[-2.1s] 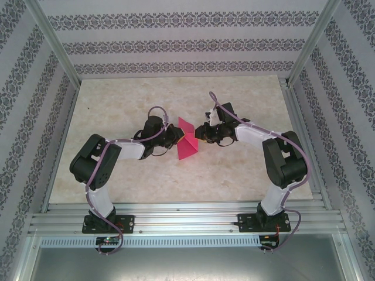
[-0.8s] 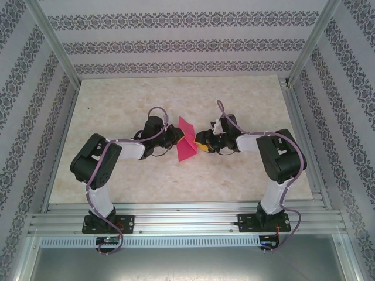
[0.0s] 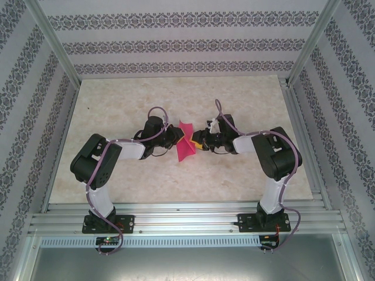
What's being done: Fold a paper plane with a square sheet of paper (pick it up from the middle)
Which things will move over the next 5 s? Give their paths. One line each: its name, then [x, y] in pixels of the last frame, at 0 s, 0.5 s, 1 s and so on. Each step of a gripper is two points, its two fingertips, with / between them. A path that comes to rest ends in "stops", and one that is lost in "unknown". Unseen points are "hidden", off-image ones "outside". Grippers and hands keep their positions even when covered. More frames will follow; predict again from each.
pink paper sheet: [185, 140] [185, 140] [183, 141] [186, 139] [193, 131] [206, 130] [202, 148] [201, 150] stops
robot's left gripper: [184, 136]/[185, 135] [184, 136]/[184, 135] [183, 138]/[184, 137] [181, 142]/[183, 139] [173, 139]/[179, 133] [142, 131]/[150, 123] [136, 138]/[143, 130] [160, 134]/[166, 128] [195, 148]/[200, 145] [193, 150]/[199, 148] [192, 152]/[197, 149]
robot's right gripper: [189, 141]/[192, 144] [190, 143]/[194, 149] [187, 143]/[190, 149] [189, 146]/[190, 148] [193, 143]/[193, 143] [213, 136]/[213, 136] [197, 155]/[201, 150] [209, 144]/[225, 141] [216, 149]/[231, 156] [207, 155]/[216, 163] [206, 156]/[215, 165]

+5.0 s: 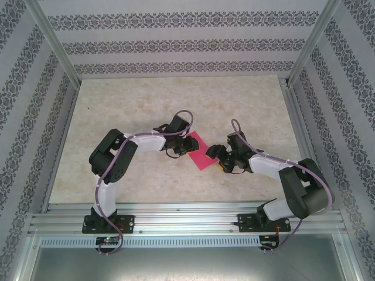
robot's right gripper: [206, 156]/[215, 165] [207, 156]/[214, 165] [207, 154]/[213, 161] [207, 150]/[211, 154] [207, 152]/[209, 153] [206, 152]/[206, 152] [200, 152]/[203, 153] [196, 152]/[201, 155] [199, 153]/[205, 156] stops

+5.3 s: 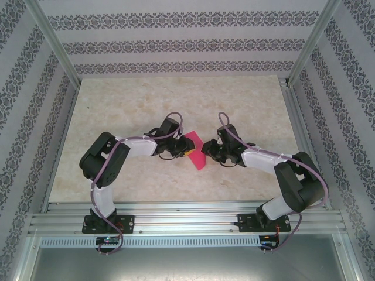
robot's left gripper: [192, 152]/[195, 149] [194, 152]/[198, 148] [195, 153]/[199, 149] [194, 155]/[196, 153] [194, 157]/[198, 154] [198, 157]/[201, 154] [198, 157]/[201, 154] [198, 158]/[201, 155] [200, 158]/[202, 157] [201, 157]/[201, 157] [197, 155]/[197, 154]

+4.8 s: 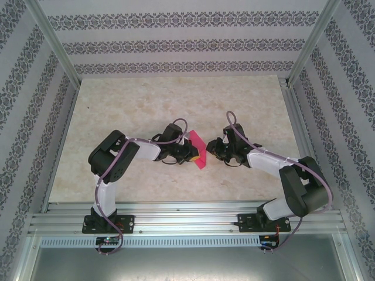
robot's left gripper: [199, 157]/[199, 157] [194, 154]/[194, 154] [193, 153]/[193, 152] [192, 153]/[192, 153] [192, 154]/[192, 154] [192, 153]/[193, 153] stops
robot's right gripper: [206, 149]/[209, 152] [201, 152]/[204, 153] [199, 155]/[200, 156] [199, 157]/[200, 158] [198, 159]/[200, 160] [198, 158]/[200, 159] [200, 163]/[202, 164] [200, 154]/[202, 155] [201, 154]/[203, 155] [202, 144]/[203, 145] [199, 138]/[201, 139]

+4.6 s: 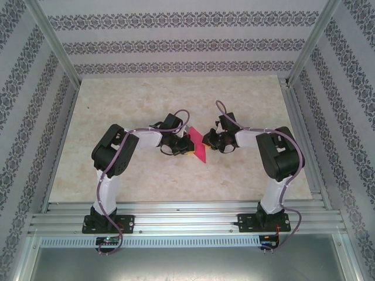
robot's left gripper: [194, 152]/[194, 152] [194, 152]/[194, 152] [194, 152]/[194, 152] [194, 152]/[195, 152] [194, 152]/[195, 152] [194, 152]/[195, 152] [194, 152]/[195, 151] [194, 151]/[194, 151] [189, 148]/[194, 146] [194, 139]/[196, 138] [196, 145]/[197, 144]
robot's right gripper: [202, 143]/[204, 144] [198, 143]/[200, 144] [199, 152]/[200, 153] [199, 145]/[200, 146] [201, 141]/[202, 142] [199, 149]/[200, 150] [199, 149]/[201, 150] [197, 142]/[199, 144] stops

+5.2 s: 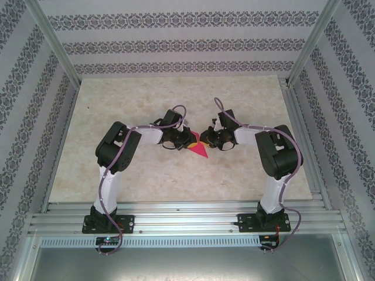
robot's left gripper: [196, 144]/[197, 144] [196, 145]/[197, 144] [196, 145]/[197, 144] [196, 145]/[197, 144] [196, 145]/[197, 144] [196, 145]/[197, 144] [196, 144]/[198, 143] [205, 134]/[207, 132] [205, 143]/[207, 141] [202, 140]/[206, 138] [200, 131]/[206, 129]
robot's right gripper: [199, 141]/[201, 143] [197, 143]/[198, 144] [200, 150]/[201, 151] [202, 153]/[204, 154] [197, 150]/[199, 151] [200, 155]/[202, 156] [203, 156]/[205, 158] stops

